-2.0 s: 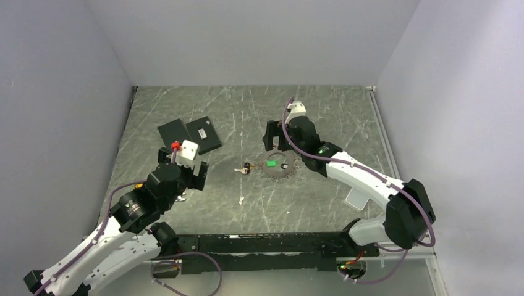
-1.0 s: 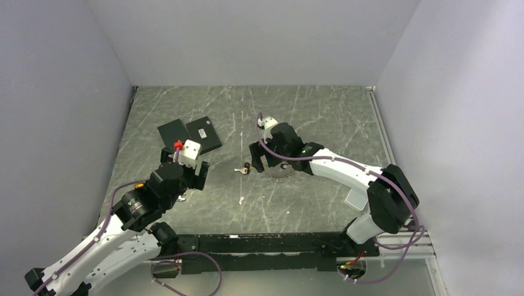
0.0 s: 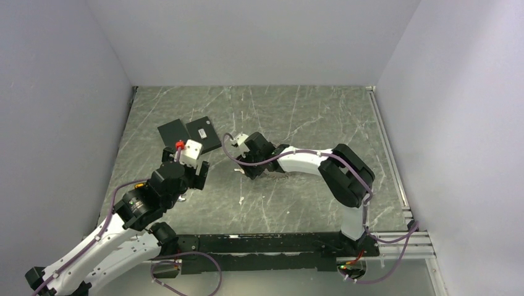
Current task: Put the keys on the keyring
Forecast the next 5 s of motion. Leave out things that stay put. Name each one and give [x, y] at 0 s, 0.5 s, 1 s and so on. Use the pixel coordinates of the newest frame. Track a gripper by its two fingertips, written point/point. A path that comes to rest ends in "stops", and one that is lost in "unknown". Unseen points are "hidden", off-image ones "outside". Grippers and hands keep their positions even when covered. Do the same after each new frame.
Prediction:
silver key with black tag: [243, 168] [241, 168] [241, 171] hidden [246, 184] [246, 187] [246, 188] [245, 188] [244, 188] [245, 185] [245, 183]
robot's left gripper: [181, 159]/[204, 168] [182, 159]/[204, 168] [183, 158]/[205, 167] [184, 159]/[206, 168] [185, 159]/[206, 168] [185, 159]/[206, 168] [185, 159]/[206, 169] [186, 159]/[207, 169] [186, 159]/[207, 169] [187, 159]/[208, 169] [198, 163]/[215, 175]
robot's right gripper: [247, 175]/[252, 168] [247, 169]/[248, 169] [247, 173]/[247, 173] [247, 182]/[247, 182] [249, 189]/[249, 189] [249, 192]/[253, 187] [247, 191]/[252, 184] [246, 191]/[249, 186] [246, 190]/[246, 190] [247, 189]/[247, 189] [245, 181]/[245, 181]

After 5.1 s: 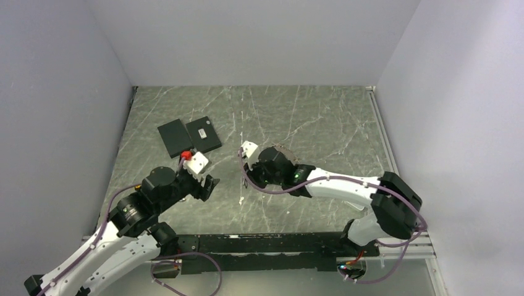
silver key with black tag: [246, 182] [244, 176] [244, 178] [243, 181] [243, 182] [244, 183] [243, 187] [243, 190] [243, 192] [243, 194] [243, 196]
robot's left gripper: [205, 166]/[219, 179] [222, 176]/[230, 191] [225, 174]/[232, 189] [232, 171]/[238, 183] [237, 170]/[241, 178] [242, 179]/[242, 179] [239, 184]/[239, 184] [240, 186]/[240, 186] [241, 187]/[241, 187] stops
robot's right gripper: [246, 178]/[246, 178] [243, 172]/[243, 172] [244, 174]/[244, 174] [243, 177]/[243, 177] [243, 179]/[243, 179] [244, 179]/[244, 179] [245, 183]/[247, 175] [245, 193]/[246, 185] [244, 192]/[245, 186] [244, 192]/[245, 188] [244, 191]/[244, 191]

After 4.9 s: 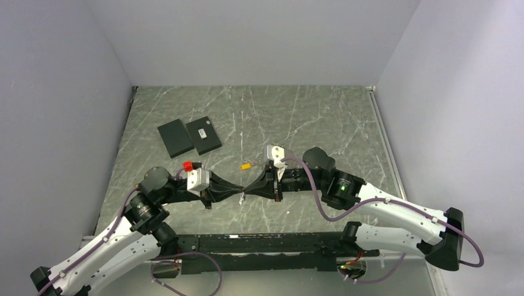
large keyring with green tag: [278, 164] [278, 164] [278, 164] [278, 164] [278, 164] [278, 164] [278, 164] [278, 164] [277, 167] [268, 178] [252, 191]
silver key with black tag: [243, 196] [251, 188] [267, 176] [287, 171] [286, 172] [285, 171] [285, 171] [285, 171] [286, 170] [283, 167] [274, 163]
robot's left gripper: [244, 189]/[244, 189] [235, 165]/[244, 189] [242, 170]/[248, 181] [251, 173]/[256, 186] [258, 168]/[260, 180] [261, 169]/[262, 178] [264, 169]/[264, 175] [264, 172]/[264, 172] [266, 173]/[266, 173] [264, 173]/[264, 173] [253, 178]/[253, 178]
robot's right gripper: [244, 191]/[244, 191] [245, 188]/[245, 188] [271, 170]/[271, 170] [290, 165]/[290, 165] [289, 169]/[289, 169] [288, 168]/[288, 168] [288, 167]/[288, 167] [288, 167]/[288, 167] [289, 166]/[289, 166] [286, 164]/[286, 164] [278, 155]/[278, 155]

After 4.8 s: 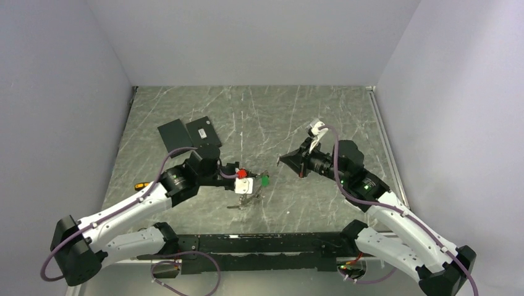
large keyring with green tag: [253, 191] [250, 191] [252, 187] [255, 193] [251, 196] [250, 196] [253, 202] [250, 200] stops
silver key with black tag: [278, 162] [265, 166] [260, 178] [260, 180] [259, 181] [257, 185] [257, 188] stops
robot's right gripper: [281, 157]/[281, 157] [266, 162]/[266, 162] [262, 173]/[262, 173] [262, 177]/[262, 177] [260, 180]/[260, 180] [260, 184]/[260, 184] stops

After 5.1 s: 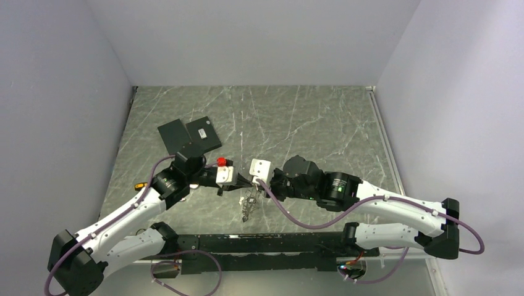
large keyring with green tag: [249, 202] [249, 202] [249, 206] [247, 213] [248, 213] [249, 213] [249, 213] [251, 213] [254, 212] [253, 208] [249, 202]
silver key with black tag: [256, 191] [255, 191] [255, 194] hidden hidden hidden hidden hidden hidden [269, 209] [263, 215]
robot's left gripper: [252, 185]/[252, 185] [252, 185]/[252, 185] [251, 191]/[251, 191] [250, 198]/[250, 198] [250, 199]/[250, 199] [250, 200]/[250, 200] [251, 201]/[251, 201] [251, 201]/[251, 201] [252, 197]/[252, 197] [253, 193]/[253, 193] [250, 191]/[250, 191]
robot's right gripper: [258, 186]/[258, 186] [257, 186]/[257, 186] [256, 190]/[256, 190] [254, 197]/[254, 197] [254, 197]/[255, 194] [255, 197]/[256, 188] [255, 193]/[258, 182] [252, 191]/[255, 180] [252, 187]/[255, 176] [257, 175]/[263, 165] [271, 163]/[280, 156]

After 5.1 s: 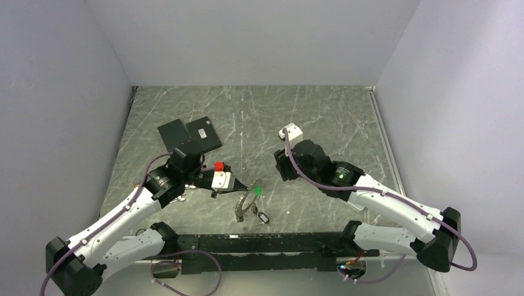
large keyring with green tag: [248, 200] [236, 191] [233, 186] [230, 186] [229, 186] [229, 187] [231, 188] [239, 197] [247, 209] stops
silver key with black tag: [262, 217] [263, 217] [263, 217] [264, 219] [263, 221] [268, 221] [271, 204] [265, 190] [258, 194] [254, 203] [252, 208]
robot's left gripper: [247, 189]/[247, 189] [234, 178]/[234, 178] [227, 174]/[227, 174] [226, 173]/[226, 173] [226, 173]/[226, 173] [226, 173]/[226, 173] [226, 174]/[226, 174] [236, 183]/[236, 183] [245, 195]/[245, 195] [245, 197]/[245, 197] [245, 200]/[245, 200]
robot's right gripper: [276, 166]/[286, 160] [267, 200]/[278, 196] [262, 212]/[273, 210] [265, 217]/[273, 215] [265, 218]/[270, 217] [267, 218]/[267, 218] [268, 200]/[268, 200] [266, 178]/[266, 178] [259, 187]/[259, 187] [254, 197]/[254, 197] [253, 201]/[253, 201]

